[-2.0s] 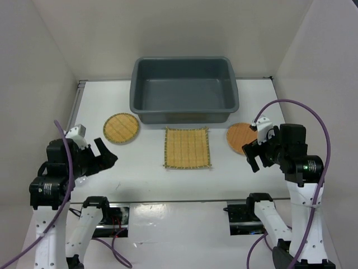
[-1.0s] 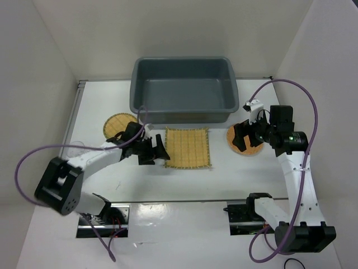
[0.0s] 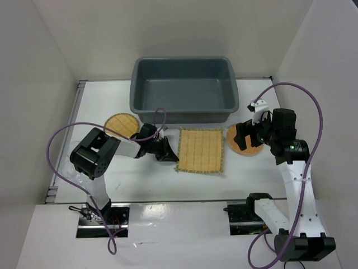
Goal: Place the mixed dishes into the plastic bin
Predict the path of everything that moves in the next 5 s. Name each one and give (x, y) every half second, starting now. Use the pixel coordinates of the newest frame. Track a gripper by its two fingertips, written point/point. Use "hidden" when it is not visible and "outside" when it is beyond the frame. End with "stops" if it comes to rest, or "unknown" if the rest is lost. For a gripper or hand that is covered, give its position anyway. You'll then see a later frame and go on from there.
square bamboo tray: (200, 150) (203, 160) (201, 163) (201, 162) (201, 160) (202, 159) (202, 159) (203, 159) (204, 157) (205, 156) (206, 155)
robot's left gripper: (178, 160)/(178, 160) (178, 161)/(178, 161) (176, 163)/(176, 163) (176, 163)/(176, 163) (177, 160)/(177, 160) (178, 158)/(178, 158) (178, 157)/(178, 157) (178, 158)/(178, 158) (178, 156)/(178, 156) (179, 158)/(185, 154) (191, 160)/(196, 157)
robot's right gripper: (235, 139)/(253, 130) (234, 138)/(252, 129) (240, 145)/(240, 145) (228, 162)/(228, 162) (222, 173)/(222, 173) (220, 169)/(220, 169) (215, 165)/(215, 165) (219, 167)/(219, 167) (220, 161)/(220, 161) (221, 159)/(221, 159) (222, 159)/(222, 159)

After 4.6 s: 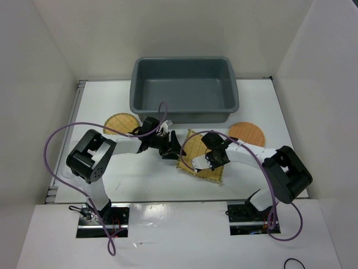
square bamboo tray: (205, 156) (206, 155) (207, 155) (211, 126) (210, 84) (207, 85) (205, 93) (203, 99) stops
robot's left gripper: (180, 158)/(186, 154) (192, 159)/(196, 157) (193, 159)/(194, 159) (195, 135)/(196, 135) (196, 83)/(196, 83) (194, 99)/(195, 98) (195, 102)/(195, 102) (191, 108)/(199, 99) (181, 98)/(191, 88) (162, 97)/(177, 90) (140, 99)/(160, 94)
robot's right gripper: (221, 159)/(221, 159) (222, 159)/(222, 159) (218, 159)/(218, 159) (229, 145)/(247, 131) (245, 141)/(267, 134) (244, 141)/(267, 134) (242, 141)/(264, 134) (240, 142)/(262, 134) (244, 143)/(265, 135) (258, 140)/(279, 133) (267, 145)/(285, 144)

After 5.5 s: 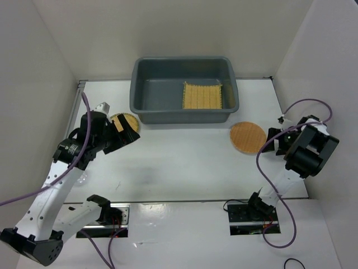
round orange woven plate: (248, 137) (244, 137) (240, 137) (253, 129) (272, 102) (239, 95) (202, 93) (198, 90) (198, 90) (197, 91) (193, 90)
robot's left gripper: (121, 143)/(138, 135) (123, 146)/(139, 136) (124, 148)/(139, 138) (127, 147)/(142, 137) (127, 145)/(143, 136) (126, 145)/(141, 135) (123, 148)/(138, 138) (122, 149)/(137, 138) (120, 150)/(135, 139) (119, 151)/(134, 139) (107, 141)/(124, 130)
robot's right gripper: (263, 151)/(276, 154) (251, 143)/(257, 151) (250, 150)/(250, 150) (266, 144)/(266, 144) (285, 119)/(286, 119) (228, 76)/(229, 75) (214, 99)/(215, 99) (210, 98)/(211, 97) (211, 100)/(215, 99) (211, 105)/(219, 101) (209, 98)/(220, 93)

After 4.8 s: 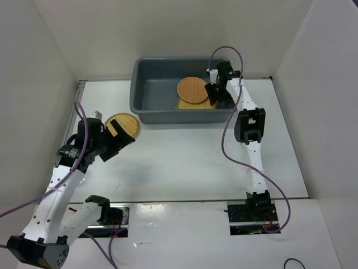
round yellow bamboo plate: (121, 128) (121, 128) (121, 128) (123, 127) (126, 122) (108, 102) (123, 69) (171, 48) (195, 75) (197, 82) (198, 88)
robot's left gripper: (118, 151)/(133, 139) (102, 136)/(117, 122) (96, 133)/(107, 119) (106, 137)/(115, 124) (114, 130)/(114, 128) (95, 116)/(95, 116) (95, 86)/(95, 86) (153, 46)/(153, 46) (180, 74)/(180, 74) (183, 84)/(183, 84) (184, 89)/(188, 83)
robot's right gripper: (211, 105)/(219, 101) (236, 94)/(252, 89) (249, 141)/(267, 138) (250, 140)/(268, 137) (257, 139)/(275, 139) (257, 140)/(276, 140) (257, 140)/(276, 139) (258, 139)/(276, 138) (258, 139)/(277, 138) (263, 139)/(282, 140) (267, 140)/(286, 141)

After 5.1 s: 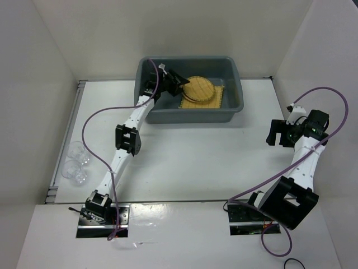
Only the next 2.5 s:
robot's left gripper: (184, 89)/(189, 82) (174, 89)/(182, 78) (142, 67)/(158, 59) (80, 107)/(96, 95) (78, 146)/(91, 131) (81, 153)/(93, 137)

